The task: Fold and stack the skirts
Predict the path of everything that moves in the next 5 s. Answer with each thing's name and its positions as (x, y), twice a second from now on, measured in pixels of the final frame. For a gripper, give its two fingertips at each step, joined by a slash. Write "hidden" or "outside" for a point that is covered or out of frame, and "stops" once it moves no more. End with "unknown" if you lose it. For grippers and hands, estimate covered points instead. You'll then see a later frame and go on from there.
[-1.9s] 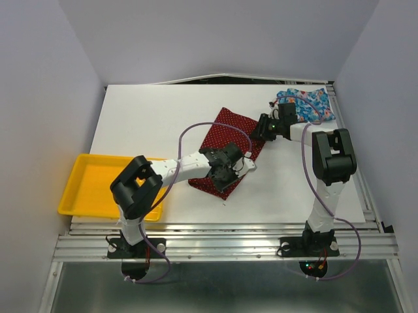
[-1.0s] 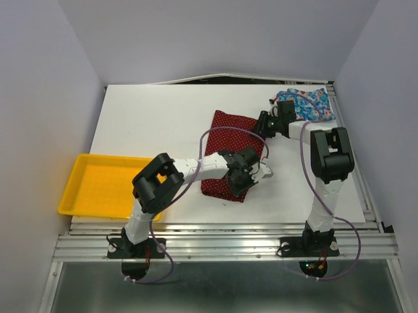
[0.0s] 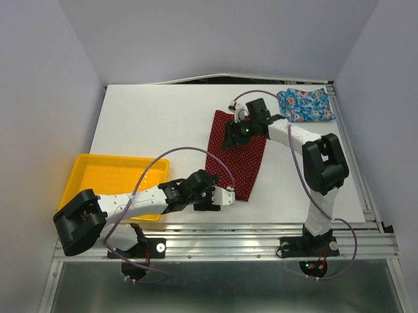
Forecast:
red polka-dot skirt: (235, 155) (235, 155) (233, 155) (234, 170) (235, 178) (236, 179) (236, 177) (235, 175) stops
robot's left gripper: (207, 180)/(208, 200) (225, 176)/(224, 192) (221, 188)/(221, 188) (223, 205)/(223, 205) (226, 213)/(226, 213) (232, 170)/(232, 171) (236, 158)/(236, 158) (231, 141)/(233, 150) (222, 140)/(228, 146) (215, 161)/(221, 166) (197, 141)/(206, 145)
robot's right gripper: (221, 147)/(229, 144) (223, 162)/(230, 160) (222, 163)/(228, 160) (233, 128)/(245, 124) (233, 138)/(239, 136) (228, 153)/(231, 151) (227, 158)/(229, 157) (229, 141)/(236, 139) (247, 136)/(253, 133) (237, 172)/(246, 168) (230, 175)/(242, 171)

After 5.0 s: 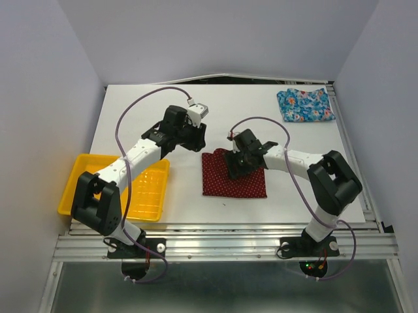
red polka-dot skirt: (233, 174) (247, 166) (250, 164) (250, 164) (250, 164) (256, 156) (265, 138) (263, 130) (256, 131) (250, 130) (248, 130)
robot's left gripper: (197, 140)/(205, 145) (204, 156)/(213, 160) (216, 158)/(229, 158) (213, 177)/(228, 174) (218, 170)/(231, 167) (232, 160)/(232, 160) (245, 138)/(246, 138) (239, 138)/(240, 138) (218, 130)/(229, 141) (263, 144)/(263, 159) (270, 140)/(270, 150)
robot's right gripper: (230, 175)/(242, 170) (244, 167)/(256, 162) (257, 149)/(276, 146) (271, 167)/(289, 172) (268, 167)/(282, 172) (276, 164)/(276, 164) (286, 139)/(286, 139) (281, 129)/(282, 129) (267, 132)/(271, 133) (273, 123)/(285, 132) (277, 130)/(290, 141)

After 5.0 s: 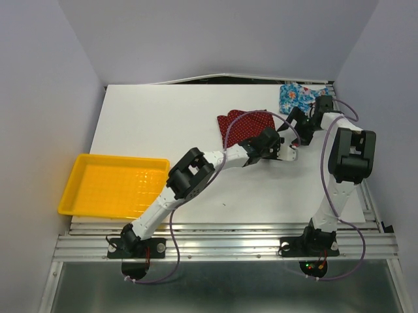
red polka-dot skirt: (248, 130) (245, 128) (242, 127) (245, 128) (248, 130) (250, 129) (251, 129) (252, 128) (254, 126) (261, 114) (264, 104)
robot's left gripper: (270, 140)/(270, 150) (268, 145)/(267, 147) (265, 140)/(265, 140) (271, 136)/(271, 136) (268, 133)/(271, 139) (220, 124)/(228, 123) (229, 153)/(240, 149) (230, 149)/(241, 145) (235, 142)/(238, 141) (250, 127)/(250, 127) (248, 121)/(254, 119)
robot's right gripper: (277, 130)/(290, 141) (276, 131)/(289, 142) (271, 133)/(280, 146) (262, 127)/(269, 141) (264, 133)/(264, 134) (265, 131)/(266, 131) (267, 130)/(267, 130) (269, 129)/(269, 129) (269, 128)/(269, 128) (280, 110)/(281, 110) (282, 99)/(282, 99)

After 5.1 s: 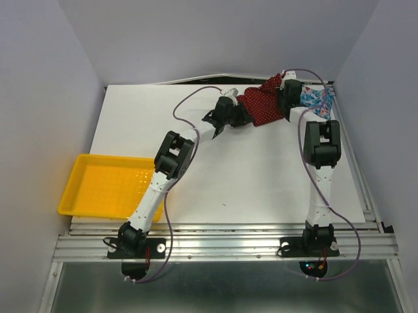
red polka-dot skirt: (263, 103) (271, 99) (304, 95) (309, 96) (315, 93) (322, 94) (324, 97) (325, 98) (325, 98) (325, 98) (319, 97)
blue floral skirt: (307, 102) (308, 102) (309, 102) (312, 102) (317, 103) (323, 104) (324, 104) (324, 104) (324, 104) (324, 104) (319, 102)
robot's left gripper: (246, 121)/(253, 119) (245, 120)/(251, 119) (244, 121)/(250, 119) (243, 121)/(250, 120) (243, 122)/(249, 120) (243, 122)/(249, 120) (241, 122)/(248, 121) (231, 123)/(238, 124) (228, 122)/(236, 124) (228, 123)/(235, 125) (227, 125)/(235, 127)
robot's right gripper: (282, 97)/(282, 97) (286, 94)/(287, 94) (319, 95)/(320, 95) (322, 98)/(322, 99) (331, 92)/(331, 92) (342, 95)/(342, 96) (336, 97)/(352, 106) (333, 88)/(354, 92) (333, 82)/(349, 84) (323, 104)/(335, 104) (310, 103)/(321, 101)

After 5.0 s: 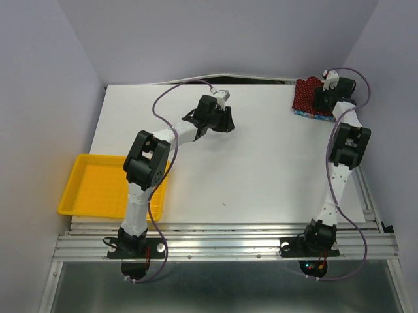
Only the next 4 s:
red polka-dot skirt: (319, 97) (298, 96) stops
blue floral skirt: (319, 102) (300, 101) stops
robot's left gripper: (227, 125)/(235, 127) (227, 124)/(235, 125) (228, 123)/(235, 124) (227, 123)/(235, 124) (227, 122)/(234, 124) (225, 122)/(233, 124) (224, 123)/(232, 124) (206, 96)/(225, 101) (186, 134)/(203, 144)
robot's right gripper: (310, 103)/(321, 101) (292, 101)/(302, 99) (314, 91)/(324, 93) (323, 85)/(330, 87) (318, 66)/(322, 67) (308, 82)/(309, 83) (309, 87)/(311, 89) (312, 73)/(325, 80) (292, 134)/(311, 132)

